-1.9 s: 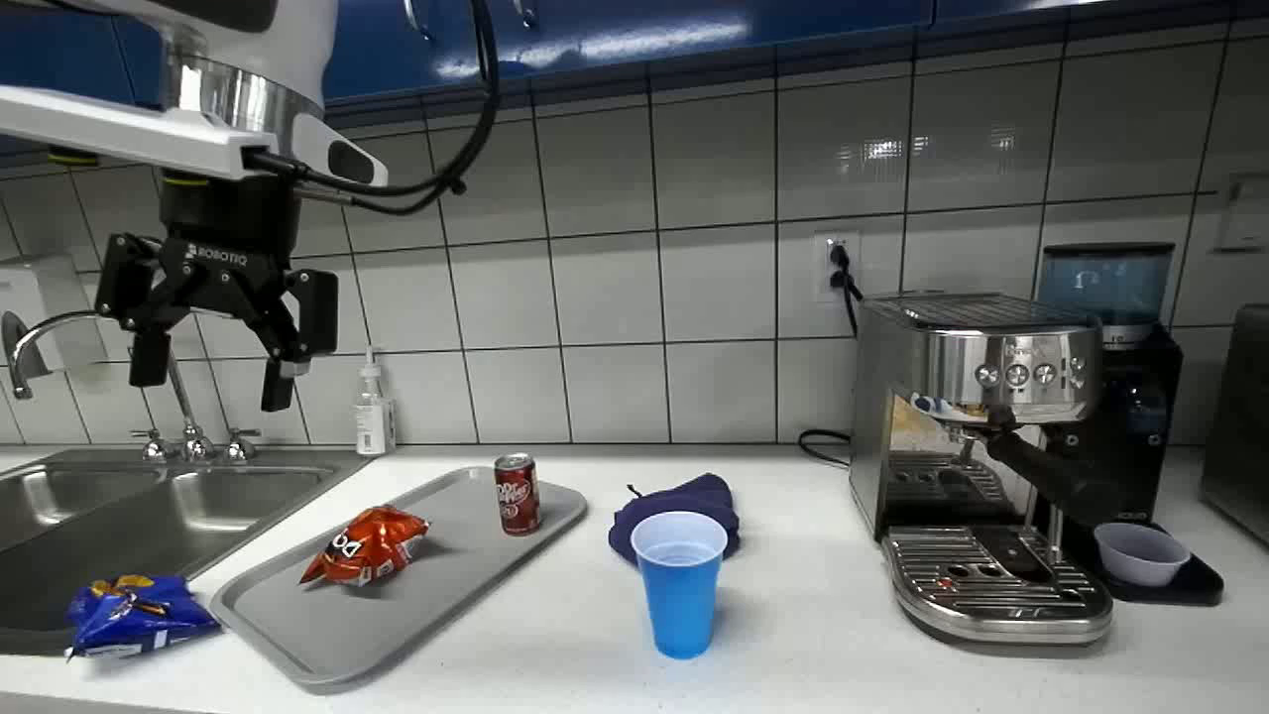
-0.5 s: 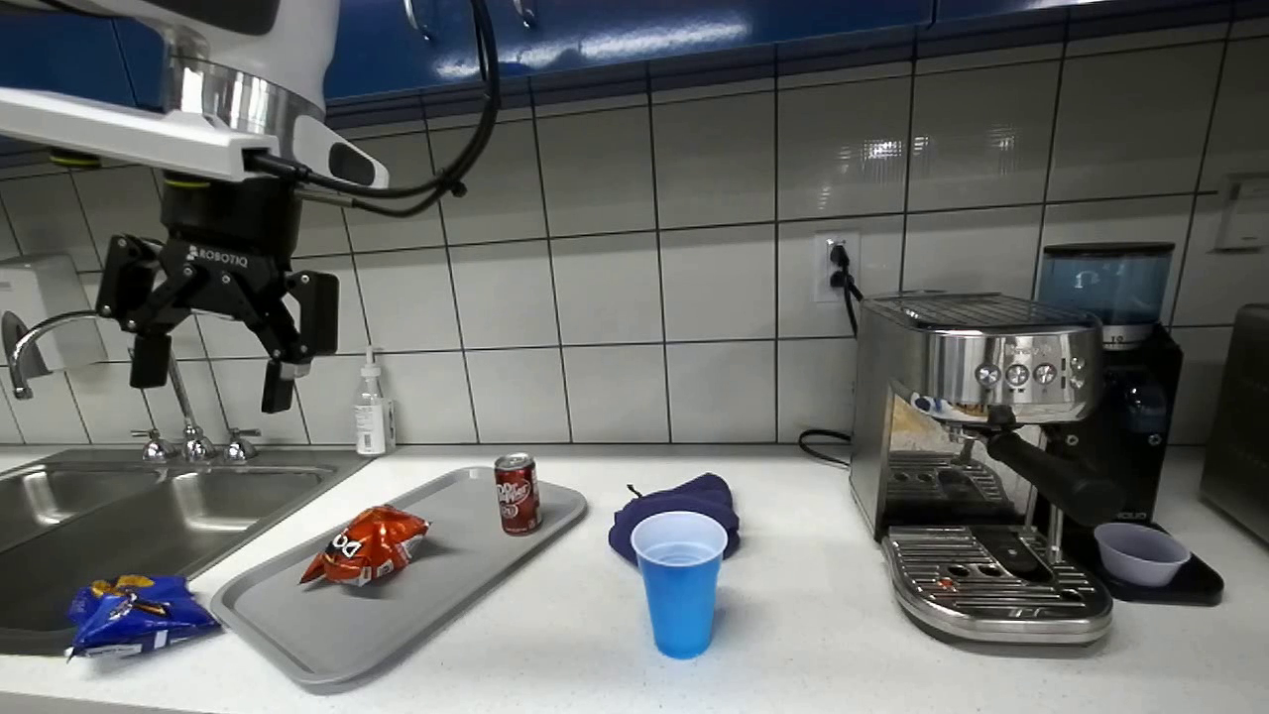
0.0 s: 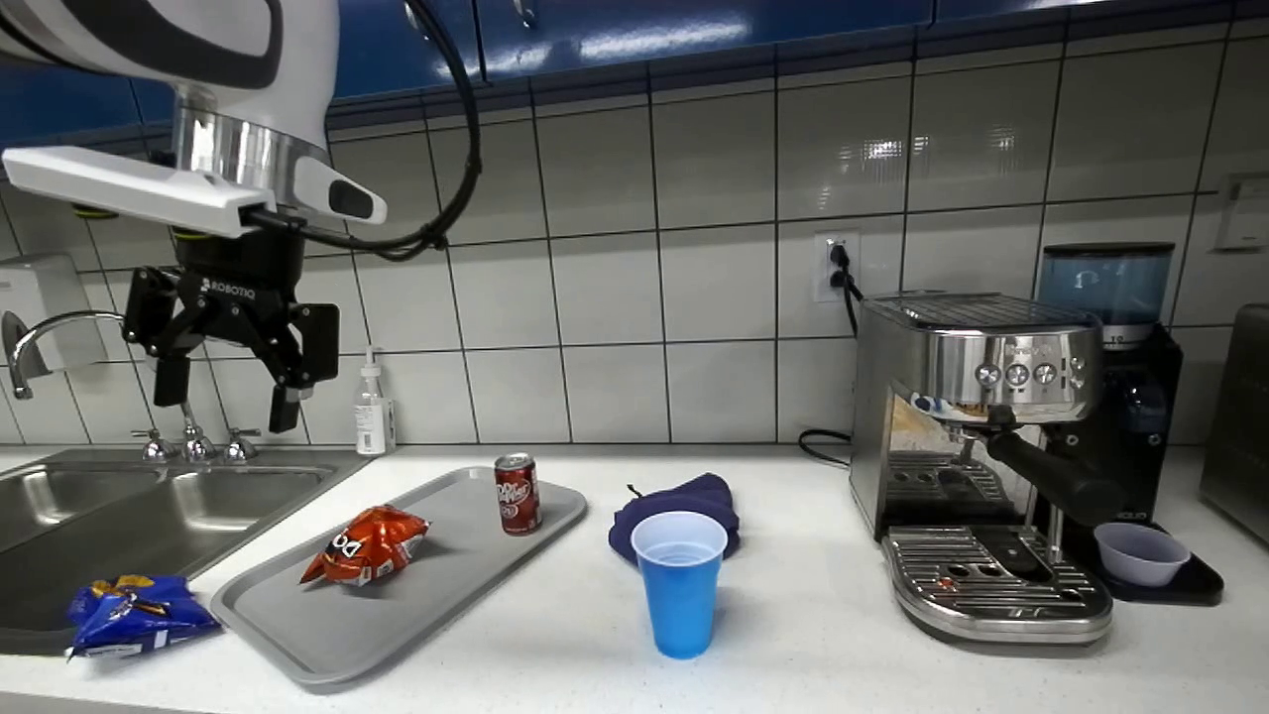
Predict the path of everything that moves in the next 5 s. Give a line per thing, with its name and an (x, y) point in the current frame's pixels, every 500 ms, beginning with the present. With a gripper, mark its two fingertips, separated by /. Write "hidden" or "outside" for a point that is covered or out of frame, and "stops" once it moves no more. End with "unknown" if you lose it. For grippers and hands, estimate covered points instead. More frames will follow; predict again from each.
gripper: (285, 428)/(177, 407) (310, 457)/(221, 437) (336, 481)/(268, 456) (348, 490)/(284, 464) (349, 493)/(285, 467) (374, 508)/(313, 484) (377, 522)/(319, 501) (383, 526)/(331, 505) (389, 527)/(343, 509) (379, 530)/(360, 523) (370, 527)/(370, 527)

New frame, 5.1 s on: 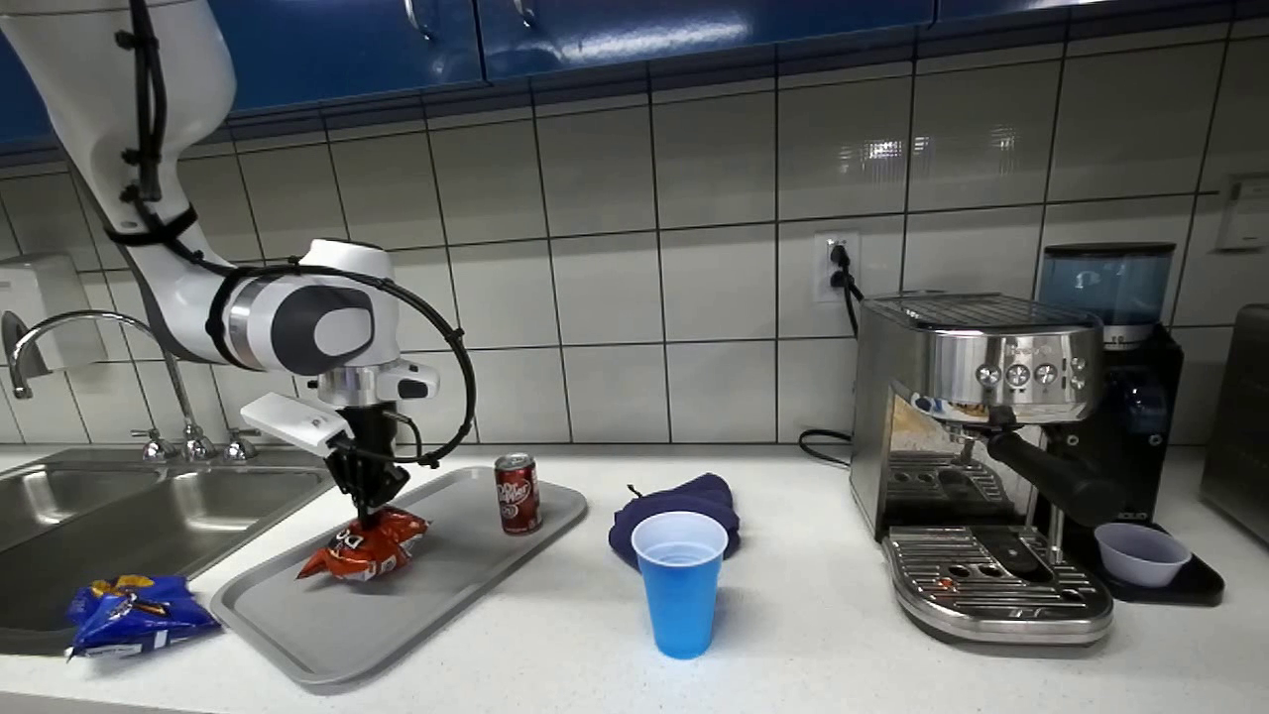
red Doritos chip bag: (365, 543) (368, 537) (364, 521) (353, 504) (332, 486) (310, 469) (295, 478) (295, 491) (302, 499) stops
gripper: (371, 527)/(370, 527) (371, 520)/(371, 520) (368, 505)/(367, 505) (358, 490)/(357, 490) (338, 468)/(338, 468) (312, 453)/(311, 453) (298, 463)/(298, 463) (299, 477)/(299, 477) (305, 485)/(304, 485) (311, 491)/(290, 485) (317, 475)/(268, 462)

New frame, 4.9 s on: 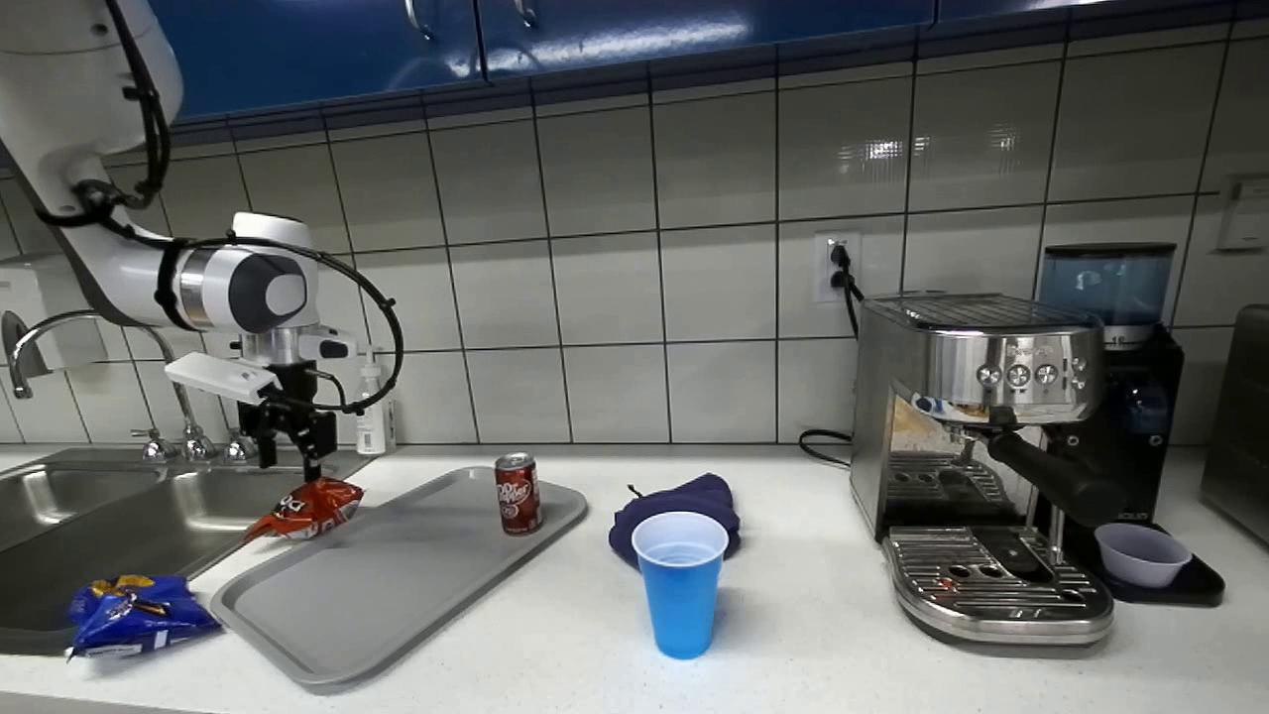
gripper: (314, 480)/(271, 469) (319, 476)/(266, 463) (317, 477)/(265, 464) (348, 467)/(298, 453) (414, 459)/(369, 444) (458, 456)/(414, 440) (490, 460)/(448, 444) (507, 473)/(465, 457) (518, 478)/(479, 461) (529, 481)/(492, 464) (526, 481)/(502, 470)

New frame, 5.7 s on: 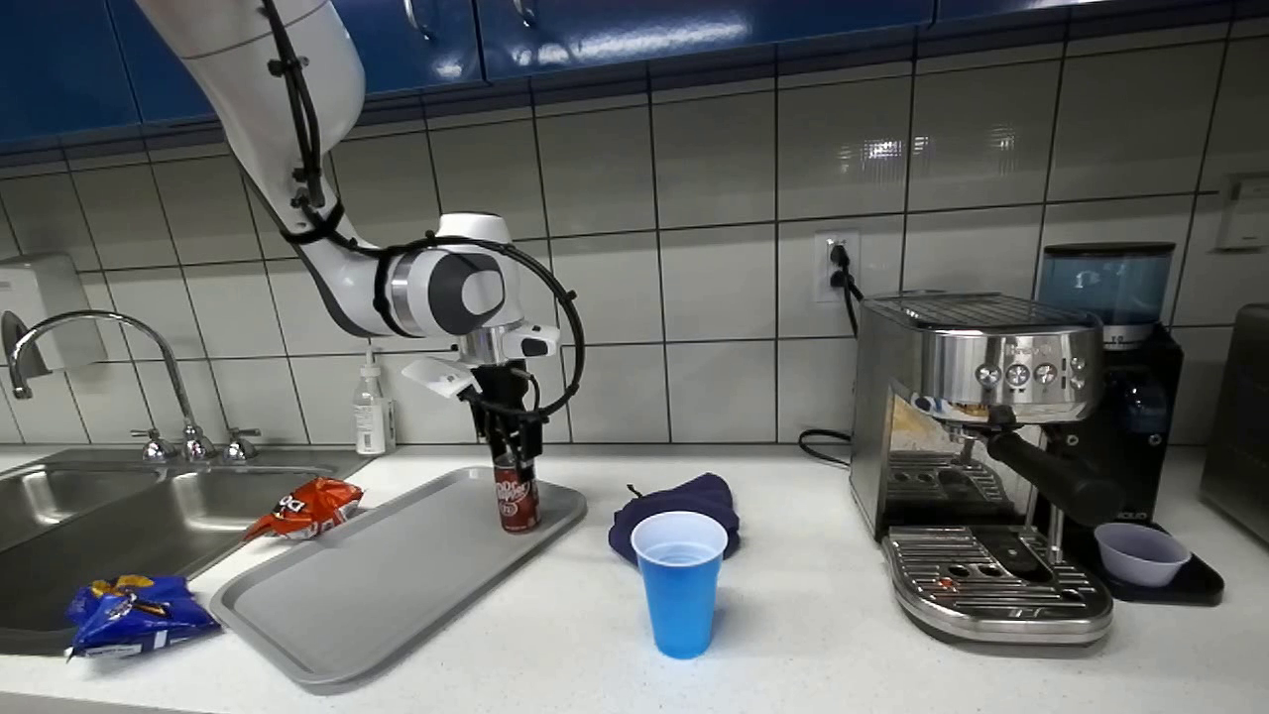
Dr Pepper can: (515, 492) (517, 484) (518, 479) (520, 482) (520, 490) (526, 510) (534, 535) (532, 551) (529, 562) stops
gripper: (527, 481)/(502, 469) (529, 472)/(504, 461) (529, 468)/(504, 457) (533, 469)/(505, 459) (532, 474)/(504, 462) (537, 498)/(509, 483) (547, 520)/(519, 504) (543, 537)/(514, 520) (540, 544)/(511, 527) (543, 546)/(505, 524) (545, 541)/(502, 517)

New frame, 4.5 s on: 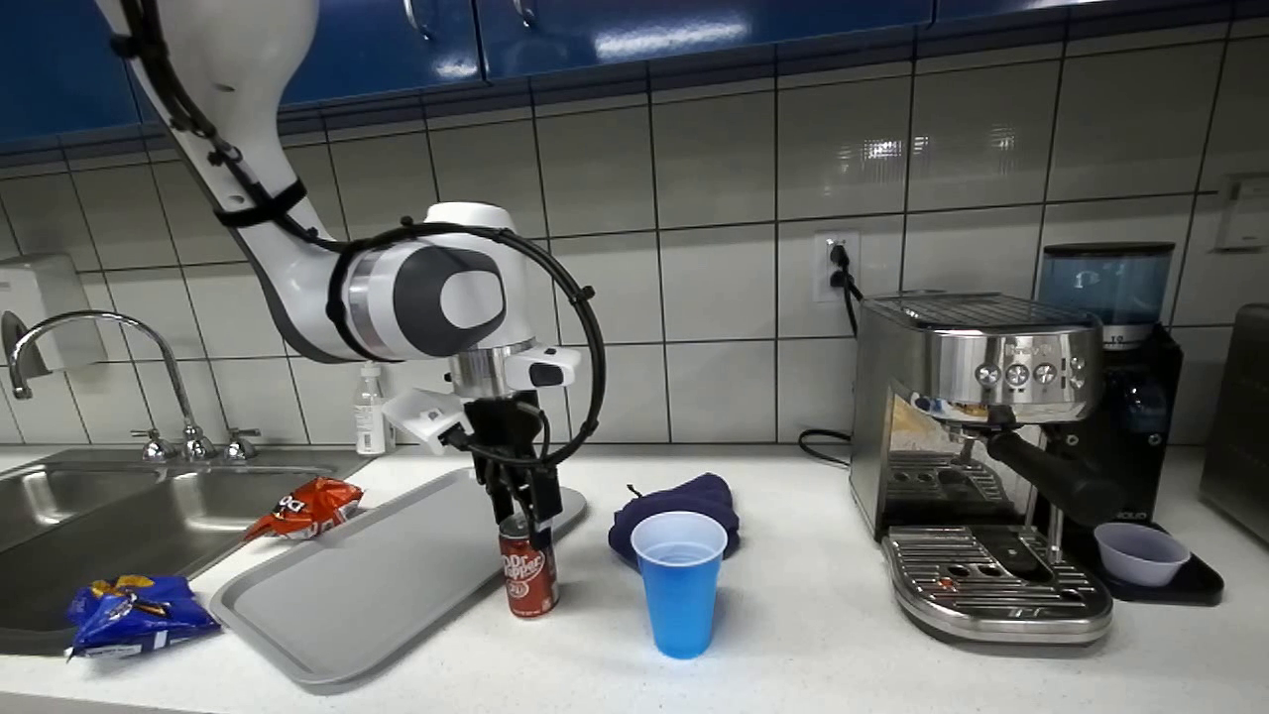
gripper: (543, 547)/(506, 525) (544, 542)/(502, 518) (554, 516)/(514, 492) (561, 500)/(524, 476) (561, 500)/(525, 476) (561, 501)/(525, 476) (577, 498)/(546, 472) (615, 500)/(597, 472) (646, 512)/(636, 482) (664, 530)/(657, 501) (668, 540)/(662, 511)

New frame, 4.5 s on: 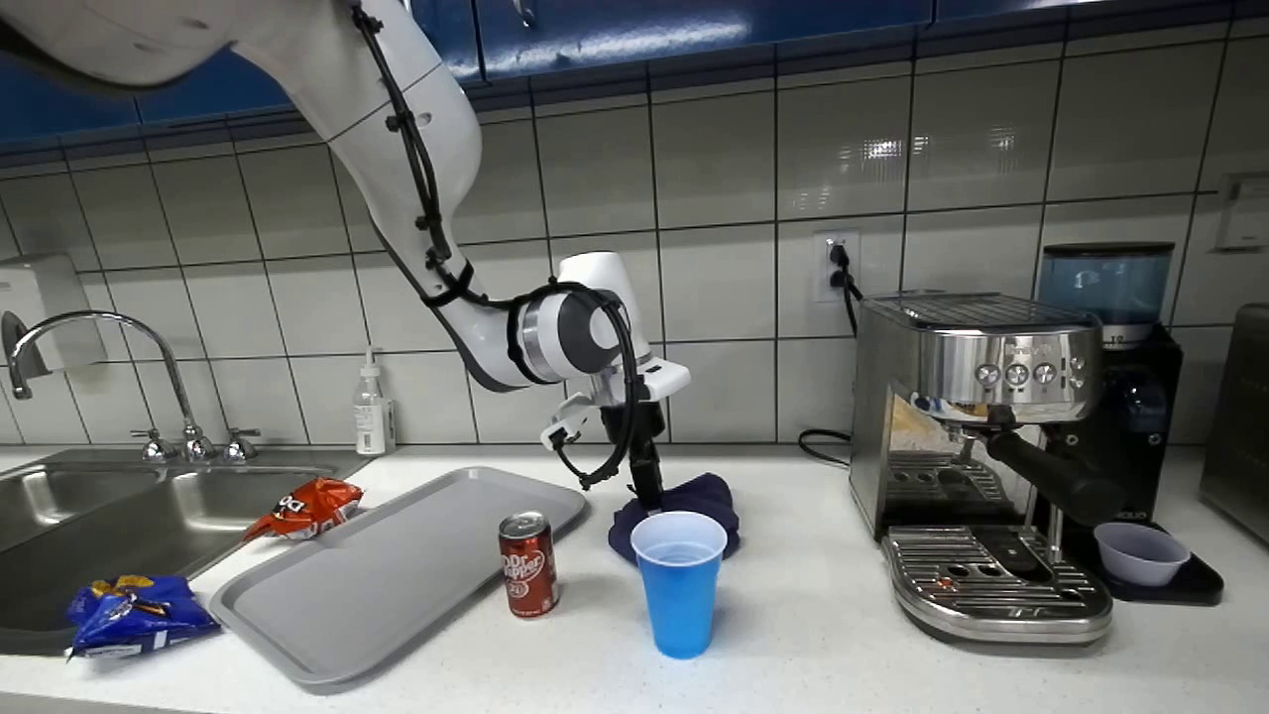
dark purple cloth: (676, 520) (677, 521) (678, 522) (681, 520) (684, 516) (684, 507) (661, 486) (625, 459) (570, 442) (521, 443) (482, 447)
gripper: (664, 531)/(657, 502) (669, 540)/(662, 512) (672, 546)/(666, 519) (676, 540)/(672, 525) (679, 534)/(678, 530) (682, 522)/(680, 518) (663, 488)/(661, 484) (621, 466)/(618, 462) (565, 446)/(561, 443) (519, 445)/(514, 443) (482, 447)/(477, 445)

